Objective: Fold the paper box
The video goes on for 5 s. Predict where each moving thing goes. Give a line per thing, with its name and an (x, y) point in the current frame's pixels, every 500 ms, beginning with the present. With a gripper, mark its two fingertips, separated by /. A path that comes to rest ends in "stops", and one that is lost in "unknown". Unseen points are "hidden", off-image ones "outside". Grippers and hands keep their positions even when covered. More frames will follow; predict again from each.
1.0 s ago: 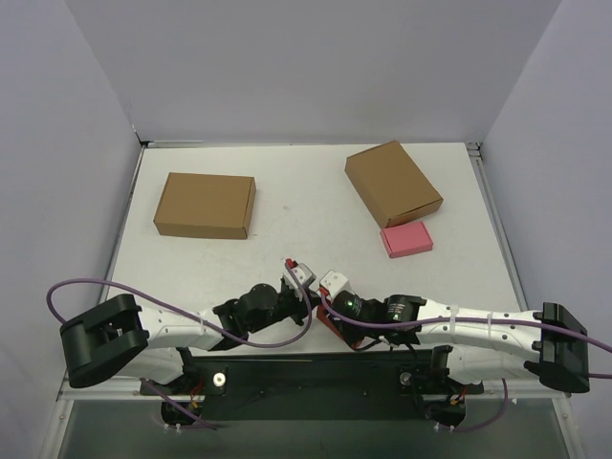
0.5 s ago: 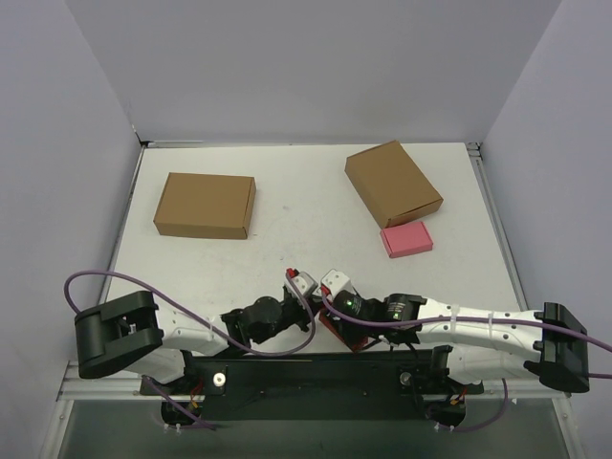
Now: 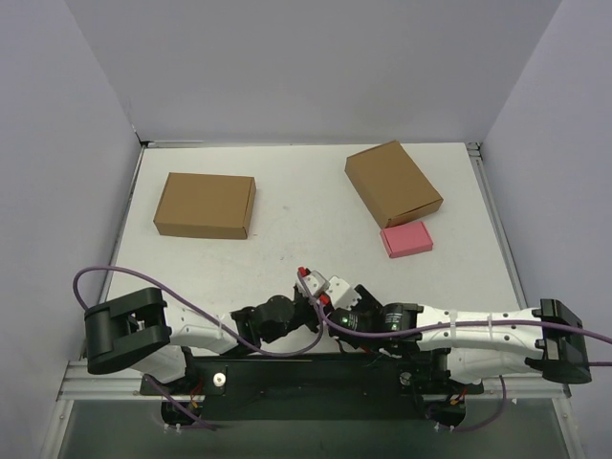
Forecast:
red paper box: (349, 326) (357, 324) (356, 316) (350, 314) (346, 313) (345, 313) (343, 314) (341, 315) (344, 318) stops
left gripper: (326, 326)/(331, 316) (328, 325)/(332, 316) (326, 319)/(330, 310) (320, 314)/(323, 305) (315, 308)/(318, 300) (314, 307)/(317, 299) (316, 306)/(320, 299) (318, 305)/(323, 299) (323, 308)/(328, 301) stops
right gripper: (344, 313)/(359, 288) (343, 312)/(357, 296) (338, 314)/(351, 303) (332, 314)/(344, 307) (329, 314)/(340, 308) (329, 314)/(339, 308) (328, 314)/(339, 309) (328, 315)/(339, 310) (332, 319)/(339, 307) (355, 328)/(362, 316) (371, 335)/(377, 325)

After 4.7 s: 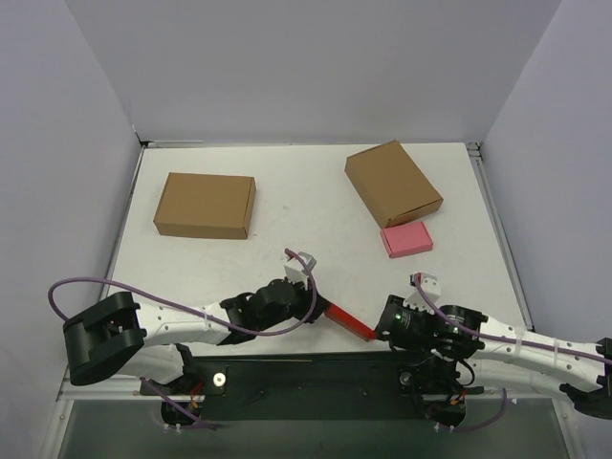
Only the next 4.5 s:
red paper box: (348, 320) (347, 321) (346, 320) (341, 312) (339, 304) (342, 302) (346, 299) (352, 294) (369, 275) (376, 263)
left gripper: (324, 311)/(330, 303) (324, 311)/(329, 303) (322, 311)/(328, 303) (314, 313)/(319, 304) (306, 313)/(311, 302) (314, 316)/(319, 300) (326, 312)/(330, 295) (323, 304)/(328, 290) (277, 291)/(285, 278) (253, 288)/(260, 272)
right gripper: (375, 335)/(382, 325) (367, 335)/(373, 325) (360, 334)/(366, 323) (349, 330)/(351, 301) (343, 315)/(344, 278) (342, 303)/(340, 273) (341, 300)/(335, 276) (338, 296)/(331, 277) (346, 277)/(337, 253) (352, 257)/(359, 248)

